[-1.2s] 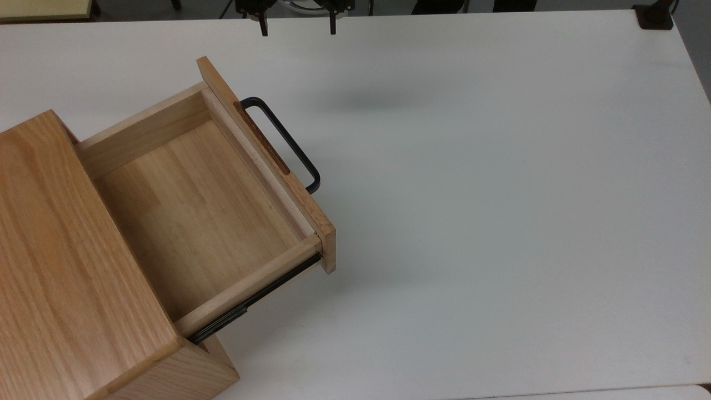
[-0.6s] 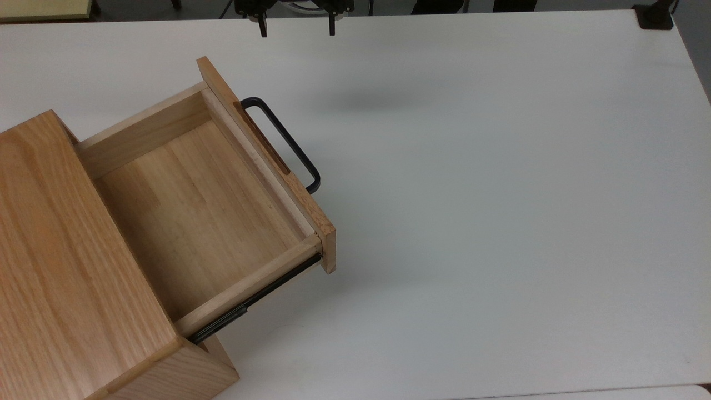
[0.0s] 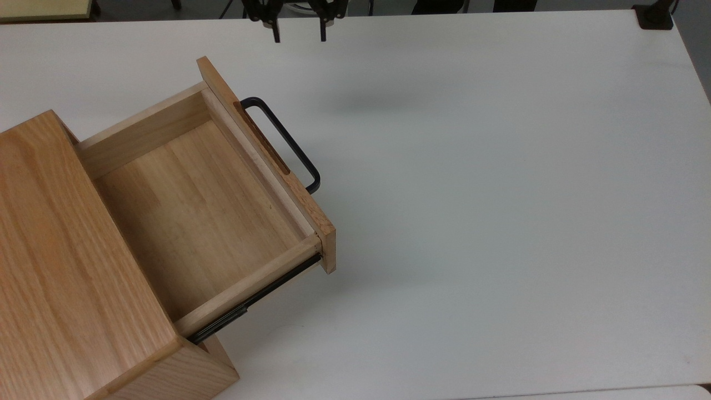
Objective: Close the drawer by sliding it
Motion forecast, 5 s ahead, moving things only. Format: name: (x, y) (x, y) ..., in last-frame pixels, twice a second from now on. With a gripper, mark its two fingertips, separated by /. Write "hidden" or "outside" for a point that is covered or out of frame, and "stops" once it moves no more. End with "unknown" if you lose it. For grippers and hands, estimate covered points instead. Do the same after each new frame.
wooden drawer with black handle: (207, 193) (207, 193) (207, 193) (196, 200) (166, 217) (107, 251) (76, 268) (71, 271) stops
gripper: (279, 37)/(324, 36) (306, 51)/(309, 51) (328, 114)/(330, 115) (302, 156)/(303, 157) (250, 164)/(251, 164) (186, 191)/(186, 192) (154, 200)/(154, 201) (150, 204)/(150, 205) (176, 202)/(177, 203) (285, 152)/(286, 152) (303, 57)/(304, 57)

